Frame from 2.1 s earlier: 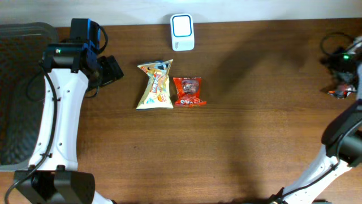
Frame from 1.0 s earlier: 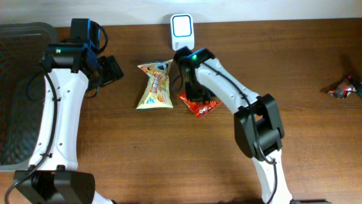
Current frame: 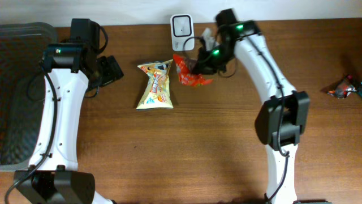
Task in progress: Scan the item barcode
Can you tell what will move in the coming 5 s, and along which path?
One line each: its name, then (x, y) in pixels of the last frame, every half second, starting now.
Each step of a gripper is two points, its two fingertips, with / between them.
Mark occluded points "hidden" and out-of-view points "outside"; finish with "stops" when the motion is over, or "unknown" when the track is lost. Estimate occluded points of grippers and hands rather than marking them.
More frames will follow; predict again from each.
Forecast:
red snack packet: (191, 73) (192, 58) (203, 84) (202, 90) (196, 70) (187, 36) (237, 32) (329, 60) (343, 66) stops
robot's right gripper: (194, 70)/(194, 70) (197, 58)/(197, 58) (207, 77)/(207, 77) (201, 98)/(214, 98) (191, 52)/(192, 52) (176, 27)/(177, 27) (250, 27)/(250, 27) (344, 65)/(349, 68) (246, 50)/(259, 58) (151, 106)/(172, 103) (173, 106)/(173, 106)

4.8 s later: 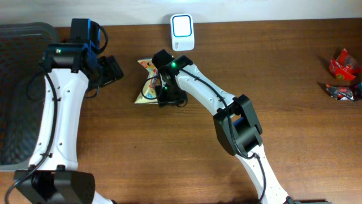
yellow snack bag: (154, 82) (156, 80) (164, 85) (200, 98) (203, 97) (203, 97) (202, 98) (202, 98) (206, 97) (197, 94) (186, 93)
robot's left gripper: (86, 90)/(114, 76) (86, 90)/(114, 76) (86, 90)/(114, 76) (86, 90)/(114, 76) (86, 90)/(114, 75) (143, 68)/(168, 64) (170, 79)/(187, 78) (173, 89)/(187, 88) (175, 75)/(192, 74) (191, 93)/(192, 93) (159, 104)/(160, 104)
robot's right gripper: (160, 106)/(170, 105) (168, 92)/(190, 89) (164, 97)/(165, 97) (214, 103)/(230, 94) (233, 75)/(262, 77) (223, 94)/(249, 104) (208, 96)/(211, 98) (210, 107)/(213, 109) (214, 105)/(217, 107) (214, 104)/(217, 106) (210, 90)/(213, 91)

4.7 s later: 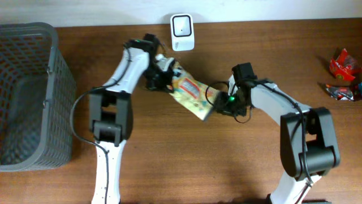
yellow snack bag: (191, 92) (182, 94) (173, 96) (167, 95) (169, 96) (172, 96) (176, 96) (186, 97) (200, 97) (200, 96) (188, 99)
robot's left gripper: (173, 92)/(173, 92) (155, 102)/(163, 100) (148, 100)/(148, 100) (130, 89)/(141, 87) (151, 83)/(151, 83) (144, 86)/(144, 86) (155, 107)/(155, 107) (136, 91)/(158, 85) (170, 97)/(181, 93) (176, 96)/(192, 91) (167, 98)/(167, 98)
robot's right gripper: (220, 111)/(222, 111) (184, 103)/(184, 103) (194, 103)/(194, 103) (190, 83)/(191, 83) (177, 105)/(177, 105) (198, 96)/(198, 96) (192, 88)/(192, 88) (202, 93)/(225, 98) (224, 88)/(245, 96) (206, 94)/(221, 97) (205, 92)/(227, 98)

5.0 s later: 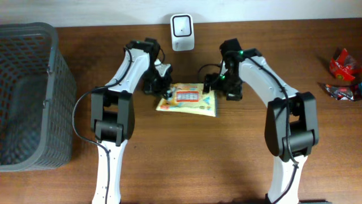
yellow snack bag: (188, 99) (153, 76) (134, 63) (164, 85) (180, 95) (183, 94) (186, 94) (187, 94) (183, 93) (175, 93) (167, 92)
robot's left gripper: (167, 98)/(167, 98) (100, 54)/(100, 54) (122, 63)/(122, 63) (179, 91)/(203, 95) (151, 75)/(153, 75) (148, 83)/(148, 83) (156, 84)/(158, 83) (173, 89)/(173, 89) (151, 92)/(151, 92) (150, 88)/(150, 88) (129, 86)/(141, 84)
robot's right gripper: (205, 92)/(227, 98) (221, 79)/(244, 86) (222, 76)/(245, 83) (231, 78)/(252, 88) (195, 85)/(195, 85) (198, 96)/(198, 96) (203, 96)/(203, 96) (204, 84)/(204, 84) (228, 89)/(228, 89) (185, 88)/(185, 88) (214, 90)/(231, 90)

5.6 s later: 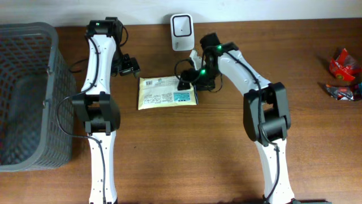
yellow snack bag: (167, 92) (179, 86) (176, 88) (182, 91) hidden (153, 66) (172, 80) (172, 80) (169, 52) (182, 42) (203, 74)
robot's left gripper: (112, 85)/(135, 77) (130, 88)/(152, 82) (156, 90)/(169, 82) (152, 88)/(152, 88) (96, 40)/(96, 40) (159, 66)/(162, 67) (138, 52)/(167, 51) (91, 57)/(120, 47) stops
robot's right gripper: (179, 89)/(195, 90) (201, 82)/(201, 82) (200, 86)/(200, 86) (219, 78)/(231, 79) (222, 74)/(236, 76) (237, 75)/(252, 78) (229, 67)/(245, 68) (172, 84)/(185, 72) (179, 65)/(180, 65) outside (184, 32)/(207, 27)

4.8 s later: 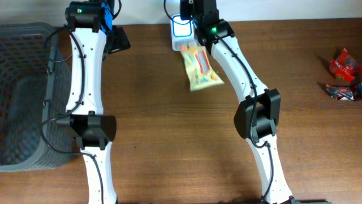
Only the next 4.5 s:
yellow snack bag: (200, 66) (209, 85) (200, 50) (189, 25) (192, 13) (243, 16) (329, 45) (321, 36) stops
robot's right gripper: outside (204, 75)/(227, 68) (206, 83)/(212, 81) outside (185, 10)/(185, 10) (297, 20)/(298, 20) (342, 61)/(355, 68) outside (284, 149)/(317, 161) (267, 139)/(300, 137)

